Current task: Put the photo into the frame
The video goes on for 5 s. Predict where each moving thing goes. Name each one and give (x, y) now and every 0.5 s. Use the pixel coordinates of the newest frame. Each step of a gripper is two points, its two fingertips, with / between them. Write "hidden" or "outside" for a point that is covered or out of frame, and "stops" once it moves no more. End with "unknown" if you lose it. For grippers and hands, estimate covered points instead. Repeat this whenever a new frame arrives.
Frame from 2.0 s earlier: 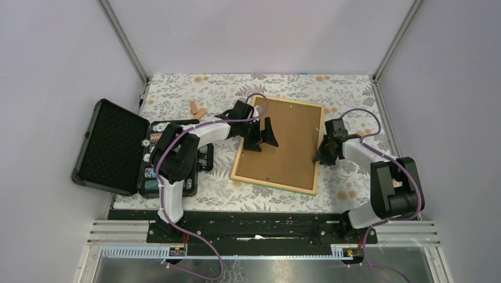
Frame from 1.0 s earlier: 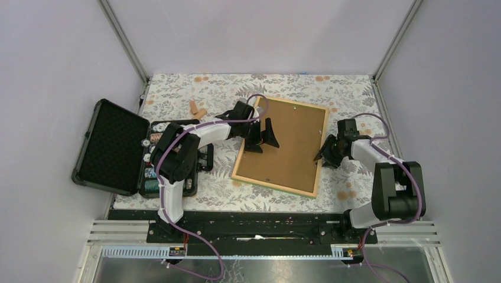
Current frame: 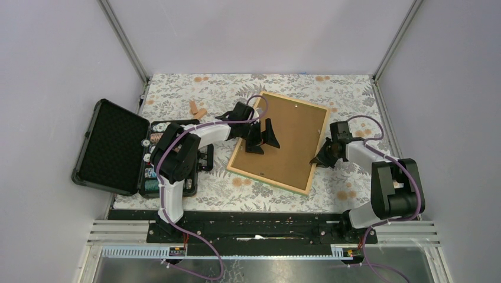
wooden picture frame: (282, 140) (283, 145) (282, 152) stops
robot's left gripper: (264, 153)/(279, 147) (255, 141)/(273, 138) (249, 135)/(266, 132) stops
robot's right gripper: (315, 163)/(315, 164) (318, 165)/(319, 166) (317, 165)/(325, 167) (320, 157)/(326, 158) (320, 167)/(322, 167) (321, 167)/(323, 167) (320, 168)/(323, 168) stops

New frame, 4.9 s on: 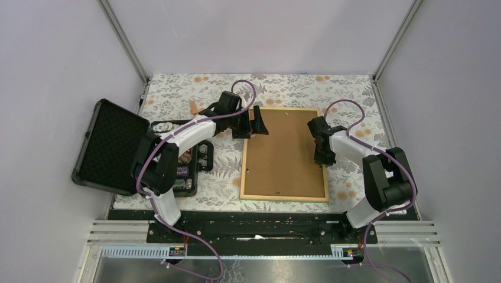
robot's right gripper: (323, 166)/(327, 166) (319, 152)/(331, 155) (317, 134)/(328, 137) (321, 136)/(327, 137) (318, 134)/(325, 135) (321, 134)/(324, 135) (321, 130)/(329, 131) (319, 136)/(328, 137) (322, 137)/(325, 137) (320, 140)/(326, 141) (316, 161)/(324, 163)

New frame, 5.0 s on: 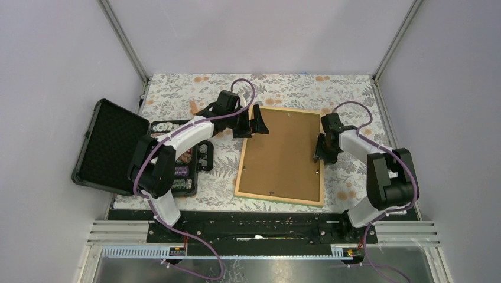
wooden picture frame: (283, 155) (282, 155) (282, 155) (282, 155) (282, 155) (282, 155) (282, 155) (282, 155) (283, 152) (289, 148) (290, 146)
robot's right gripper: (316, 161)/(324, 163) (316, 170)/(323, 172) (317, 171)/(323, 173) (318, 170)/(323, 172) (318, 169)/(325, 171) (319, 169)/(324, 171) (320, 170)/(323, 171) (320, 170)/(323, 171) (321, 161)/(324, 161) (327, 154)/(330, 153) (329, 146)/(338, 147)

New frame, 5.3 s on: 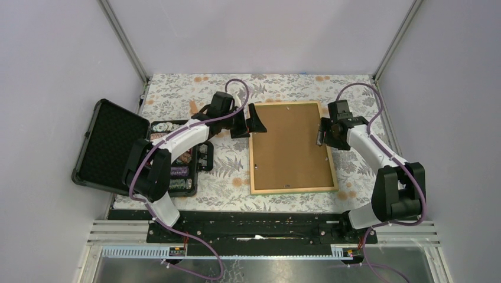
wooden picture frame: (290, 146) (290, 146) (294, 146) (297, 156) (297, 158) (297, 158) (295, 154) (291, 147) (283, 145) (283, 147) (283, 153)
robot's left gripper: (250, 135)/(266, 130) (241, 148)/(256, 138) (253, 157)/(267, 147) (280, 190)/(298, 191) (284, 143)/(302, 147) (270, 137)/(288, 140) (272, 137)/(290, 141) (271, 138)/(289, 142) (231, 126)/(248, 121) (233, 136)/(249, 130) (232, 150)/(247, 143)
robot's right gripper: (321, 144)/(339, 148) (320, 148)/(337, 154) (315, 143)/(332, 149) (310, 125)/(328, 130) (328, 125)/(349, 133) (346, 169)/(357, 181) (341, 169)/(346, 172) (339, 158)/(343, 160) (330, 155)/(338, 156) (322, 152)/(335, 156) (323, 157)/(339, 164)

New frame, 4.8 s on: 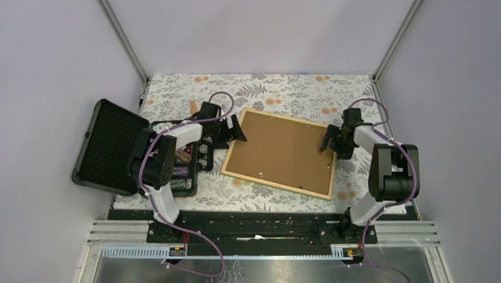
robot's left gripper: (231, 147)/(247, 140) (231, 150)/(246, 141) (231, 151)/(245, 141) (234, 150)/(247, 140) (234, 150)/(247, 140) (234, 150)/(247, 140) (234, 150)/(247, 140) (234, 150)/(247, 140) (234, 149)/(246, 139) (234, 150)/(247, 140) (247, 177)/(264, 171)
robot's right gripper: (321, 151)/(336, 157) (322, 164)/(340, 174) (318, 159)/(336, 169) (328, 151)/(344, 160) (335, 159)/(344, 164) (334, 159)/(342, 163) (333, 157)/(342, 162) (335, 157)/(341, 161) (335, 155)/(340, 158) (326, 148)/(340, 156) (325, 127)/(338, 134)

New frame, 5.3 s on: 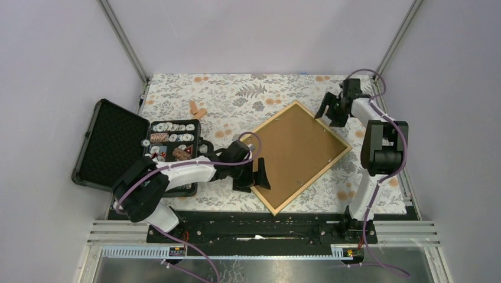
robot's left gripper: (251, 190)/(269, 187) (240, 143)/(260, 142) (229, 132)/(247, 128) (240, 143)/(255, 135) (235, 159)/(250, 151) (242, 129)/(258, 122) (244, 144)/(259, 136) stops
robot's right gripper: (316, 117)/(330, 124) (325, 134)/(344, 144) (327, 156)/(345, 168) (320, 152)/(336, 163) (317, 147)/(331, 157) (324, 148)/(334, 154) (326, 150)/(331, 153) (326, 152)/(332, 156) (326, 153)/(332, 155) (330, 153)/(331, 153) (324, 150)/(336, 155)

